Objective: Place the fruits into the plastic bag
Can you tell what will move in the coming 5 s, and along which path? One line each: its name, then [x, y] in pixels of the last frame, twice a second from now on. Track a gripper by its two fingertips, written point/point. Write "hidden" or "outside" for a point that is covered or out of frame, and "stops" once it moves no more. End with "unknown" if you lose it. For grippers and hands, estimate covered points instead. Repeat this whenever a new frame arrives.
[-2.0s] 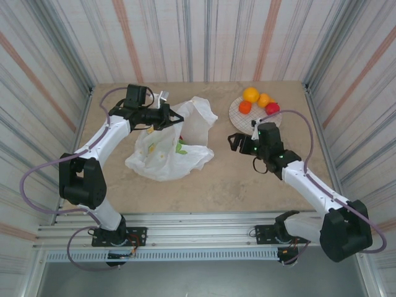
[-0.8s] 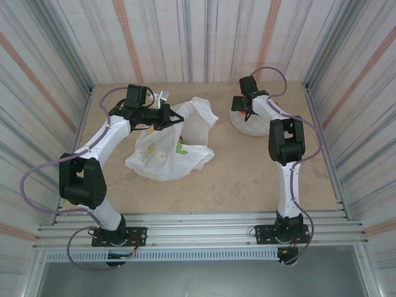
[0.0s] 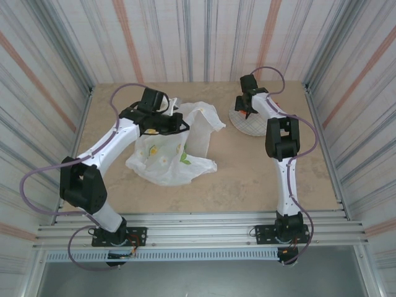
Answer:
white plastic bag: [175, 145] [176, 145] [177, 146] [176, 147] [173, 146] [171, 146] [173, 146] [175, 146] [176, 146] [179, 144] [189, 136]
red-orange tangerine: [245, 108] [247, 123] [234, 146] hidden hidden hidden hidden hidden [188, 136] [191, 137] [202, 142]
robot's left gripper: [188, 128]/[189, 128] [193, 124]/[193, 124] [192, 119]/[192, 119] [190, 123]/[190, 123] [190, 125]/[190, 125] [190, 126]/[190, 126] [185, 124]/[185, 124] [183, 123]/[183, 123] [184, 123]/[184, 123] [180, 122]/[180, 122] [169, 110]/[169, 110]
robot's right gripper: [240, 107]/[252, 109] [241, 118]/[252, 119] [227, 150]/[236, 152] [204, 153]/[211, 155] [188, 138]/[195, 143] [177, 126]/[189, 133] [187, 137]/[201, 142] [198, 156]/[207, 157] [209, 159]/[219, 162] [210, 153]/[211, 153] [212, 139]/[213, 139]

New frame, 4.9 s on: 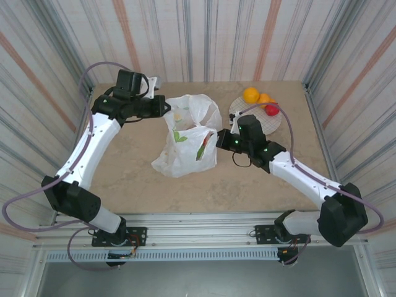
white plastic bag: [190, 136] [185, 134] [188, 138] [189, 140] [190, 141] [183, 123] [191, 137] stops
red-orange tangerine: [203, 142] [200, 141] [201, 142] [202, 144] [203, 145] [191, 133] [200, 145] stops
robot's left gripper: [169, 108]/[169, 108] [161, 103]/[161, 103] [165, 116]/[165, 116] [166, 115]/[166, 115] [168, 116]/[168, 116] [154, 95]/[154, 95] [164, 115]/[164, 115] [168, 115]/[168, 115] stops
robot's right gripper: [212, 137]/[212, 137] [210, 135]/[211, 136] [217, 136]/[225, 138] [223, 137]/[239, 139] [218, 142]/[219, 142] [201, 127]/[201, 127] [212, 142]/[219, 143] [246, 119]/[264, 124] [244, 96]/[264, 95] [241, 93]/[259, 87] [240, 96]/[257, 89]

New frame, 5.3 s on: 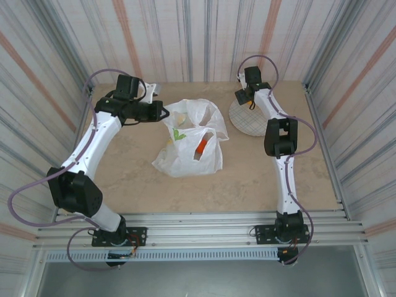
round yellow orange: [250, 97] [250, 99] [249, 100] [247, 101] [244, 113] [235, 133] [218, 143] [207, 146] [203, 154] hidden hidden
robot's right gripper: [241, 98]/[256, 90] [241, 98]/[256, 91] [241, 102]/[256, 95] [239, 104]/[252, 98] [239, 111]/[254, 109] [226, 137]/[240, 134] [209, 146]/[222, 142] [195, 150]/[208, 145] [190, 157]/[203, 152] [179, 144]/[192, 144] [179, 144]/[197, 142]

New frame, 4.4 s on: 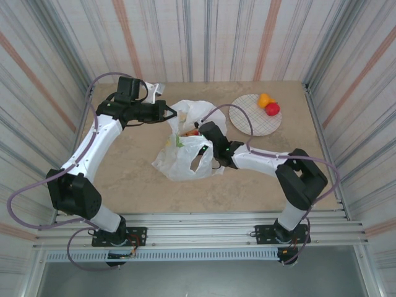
red apple: [272, 109] [272, 109] [272, 109] [272, 109] [272, 109] [272, 109] [272, 109] [272, 109] [272, 109] [272, 112] [272, 118]
robot's left gripper: [176, 114]/[176, 114] [176, 114]/[176, 114] [174, 114]/[174, 114] [170, 112]/[170, 112] [170, 113]/[170, 113] [170, 113]/[170, 113] [170, 114]/[170, 114] [170, 113]/[170, 113] stops
robot's right gripper: [181, 144]/[195, 143] [177, 145]/[194, 143] [200, 145]/[216, 143] [218, 149]/[231, 145] [231, 136]/[248, 133] [245, 120]/[266, 124] [265, 110]/[284, 115] [264, 108]/[284, 106] [263, 109]/[281, 105] [265, 110]/[278, 106] [265, 116]/[277, 114]

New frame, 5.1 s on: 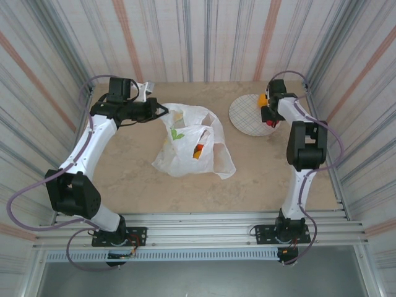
white plastic bag: [192, 142] [193, 143] [194, 143] [193, 144] [189, 140] [188, 140] [189, 140] [194, 140] [198, 140] stops
red-orange tangerine: [200, 147] [202, 147] [203, 147] [204, 147] hidden hidden hidden hidden hidden [210, 144] [210, 144]
round yellow orange: [197, 154] [198, 155] [199, 156] [200, 156] [202, 153] [204, 154] [205, 155] [203, 154] [207, 153] hidden hidden
red apple: [272, 119] [254, 132] [236, 144] [222, 153] hidden hidden hidden [191, 153] hidden hidden hidden
robot's left gripper: [167, 111]/[167, 111] [168, 110]/[168, 110] [168, 111]/[168, 111] [173, 113]/[173, 113] [176, 114]/[176, 114] [175, 114]/[175, 114] [173, 113]/[174, 113] stops
robot's right gripper: [265, 118]/[277, 117] [242, 132]/[254, 131] [219, 160]/[229, 157] [211, 149]/[222, 147] [186, 145]/[196, 144] [175, 147]/[189, 147] [187, 146]/[202, 144] [208, 152]/[222, 148] [226, 143]/[244, 143] [224, 133]/[244, 132] [222, 121]/[243, 119]

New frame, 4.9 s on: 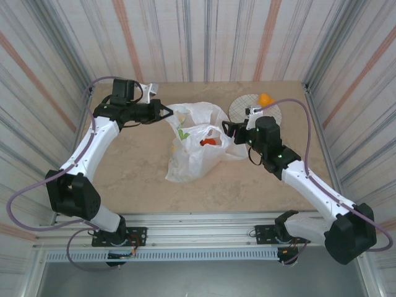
yellow-orange pear: [265, 100] [265, 100] [265, 100] hidden hidden hidden hidden [263, 103] [258, 122] [247, 145] [235, 148]
robot's left gripper: [172, 113]/[172, 113] [172, 113]/[172, 113] [172, 113]/[172, 113] [174, 114]/[174, 114] [174, 114]/[174, 114] [174, 114]/[174, 114] [174, 114]/[174, 114] [174, 114]/[174, 114] [179, 116]/[179, 116] [180, 117]/[180, 117] [182, 118]/[182, 118]
robot's right gripper: [223, 123]/[244, 121] [230, 108]/[249, 112] [254, 90]/[273, 99] [258, 91]/[277, 98] [252, 96]/[271, 94] [254, 100]/[271, 96] [259, 101]/[271, 98] [258, 102]/[270, 100] [249, 118]/[262, 120] [241, 144]/[251, 147] [229, 140]/[238, 145]

